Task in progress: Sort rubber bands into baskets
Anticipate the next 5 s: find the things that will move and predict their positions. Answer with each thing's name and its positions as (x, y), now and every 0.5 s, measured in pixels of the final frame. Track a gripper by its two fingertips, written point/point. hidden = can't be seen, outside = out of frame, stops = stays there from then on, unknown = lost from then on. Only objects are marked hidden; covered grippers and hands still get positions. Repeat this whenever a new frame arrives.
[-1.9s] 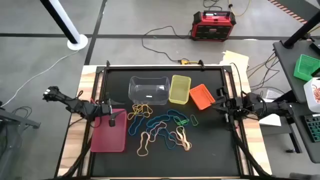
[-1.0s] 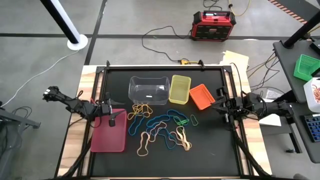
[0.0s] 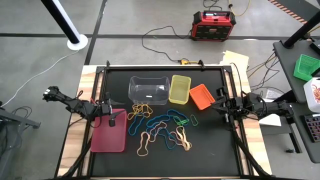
blue rubber band: (178, 117) (178, 117) (178, 117) (178, 117) (178, 117) (178, 117) (178, 117) (177, 117) (173, 108) (159, 95) (154, 93)
left gripper: (125, 103)/(125, 110) (125, 103)/(125, 110) (125, 103)/(125, 109) (123, 102)/(122, 108) (125, 101)/(125, 106) (130, 106)/(129, 111) (133, 109)/(133, 115) stops
right gripper: (210, 103)/(211, 107) (210, 103)/(211, 107) (209, 103)/(210, 107) (200, 105)/(201, 109) (186, 109)/(188, 115) (176, 110)/(178, 116) (172, 110)/(173, 116) (171, 112)/(172, 114) (169, 100)/(170, 102) (158, 87)/(158, 89) (159, 84)/(160, 90)

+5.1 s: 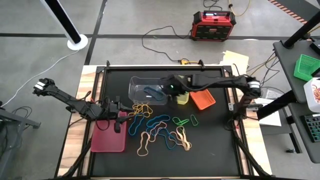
green rubber band: (183, 122) (183, 122) (183, 122) hidden (179, 115) (177, 103) (177, 101) (178, 98) stops
green rubber band: (177, 120) (177, 120) (177, 120) hidden (176, 118) (174, 114) stops
green rubber band: (194, 120) (194, 120) (194, 120) (194, 120) (194, 120) (194, 120) hidden hidden hidden hidden (184, 111)
right gripper: (160, 84)/(161, 91) (170, 103)/(171, 109) (175, 117)/(177, 122) (176, 120)/(177, 123) (178, 112)/(178, 114) (180, 104)/(181, 107) (183, 110)/(184, 114) (186, 115)/(188, 120) (188, 120)/(189, 124) (188, 116)/(188, 118) (184, 105)/(185, 108)

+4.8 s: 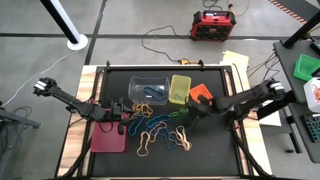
left gripper: (138, 112)/(138, 118) (138, 112)/(138, 118) (138, 112)/(138, 118) (138, 112)/(138, 118) (138, 112)/(138, 118) (141, 117)/(140, 123) (148, 124)/(145, 130) (151, 126)/(149, 132) (151, 125)/(149, 130) stops
right gripper: (187, 109)/(187, 111) (181, 100)/(181, 104) (174, 97)/(175, 103) (169, 113)/(170, 119) (168, 112)/(168, 117) (169, 109)/(170, 115) (168, 111)/(169, 116) (169, 113)/(170, 115) (172, 107)/(173, 109) (177, 92)/(178, 94) (178, 87)/(178, 93)

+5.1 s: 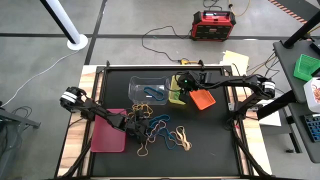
blue rubber band: (158, 120) (157, 120) (153, 106) (148, 93) (145, 95) stops
thick beige rubber band: (183, 138) (183, 138) (183, 138) (183, 138) (183, 138) (183, 138) (183, 138) (184, 138) (186, 125) hidden hidden
thin beige rubber band: (178, 139) (178, 139) (178, 139) (178, 139) (178, 139) (178, 139) (178, 139) (178, 139) (178, 132) (177, 130) (176, 127)
left gripper: (150, 126)/(149, 128) (149, 123)/(148, 125) (146, 105)/(146, 107) (144, 94)/(144, 96) (143, 104)/(143, 109) (146, 115)/(144, 121) (152, 127)/(149, 133) stops
right gripper: (178, 87)/(178, 93) (178, 88)/(178, 94) (177, 94)/(178, 99) (177, 104)/(178, 110) (180, 116)/(182, 122) (182, 125)/(184, 130) (181, 127)/(183, 133) (182, 130)/(183, 132) (189, 115)/(190, 117) (191, 106)/(192, 110) (194, 97)/(195, 102)

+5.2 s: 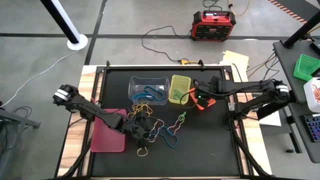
green rubber band: (182, 117) hidden hidden hidden hidden (183, 120) (183, 120) (183, 120) hidden (178, 105) hidden
thin beige rubber band: (175, 126) (175, 126) (175, 126) (181, 116) (188, 102) (193, 94) hidden (200, 96) (200, 96) hidden (200, 96)
left gripper: (152, 128)/(149, 134) (148, 126)/(145, 132) (146, 125)/(142, 130) (144, 122)/(141, 127) (142, 118)/(139, 124) (140, 116)/(138, 122) (139, 116)/(137, 122) (138, 117)/(136, 123) stops
right gripper: (195, 93)/(196, 100) (183, 112)/(184, 118) (173, 125)/(175, 129) (180, 115)/(181, 118) (188, 101)/(189, 104) (194, 93)/(195, 97) (195, 94)/(196, 100) (184, 112)/(186, 118) (181, 119)/(182, 122) (180, 111)/(180, 113) (179, 94)/(179, 98)

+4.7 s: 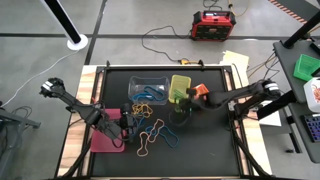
blue rubber band: (168, 136) (168, 136) (168, 136) (168, 136) (164, 115) (161, 94) (158, 93) stops
green rubber band: (178, 105) hidden hidden (182, 94) (182, 94) (182, 94) (182, 94) (182, 94) hidden (182, 94) (182, 94)
thin beige rubber band: (157, 130) (157, 130) (157, 130) (157, 130) (157, 130) (157, 130) (157, 130) (157, 130) (155, 130) (144, 129) (134, 126)
left gripper: (138, 118)/(135, 124) (138, 118)/(135, 124) (138, 118)/(135, 124) (138, 118)/(137, 124) (145, 125)/(142, 130) (151, 131)/(148, 137) (154, 132)/(151, 138) (155, 133)/(153, 138) (152, 134)/(151, 136) (137, 133)/(136, 135) (127, 130)/(125, 133)
right gripper: (179, 105)/(179, 107) (179, 87)/(179, 92) (177, 102)/(178, 108) (166, 132)/(168, 136) (164, 110)/(165, 113) (162, 87)/(162, 89) (163, 84)/(164, 88) (166, 82)/(166, 89) (174, 88)/(175, 95) (175, 97)/(177, 104) (163, 112)/(165, 119)

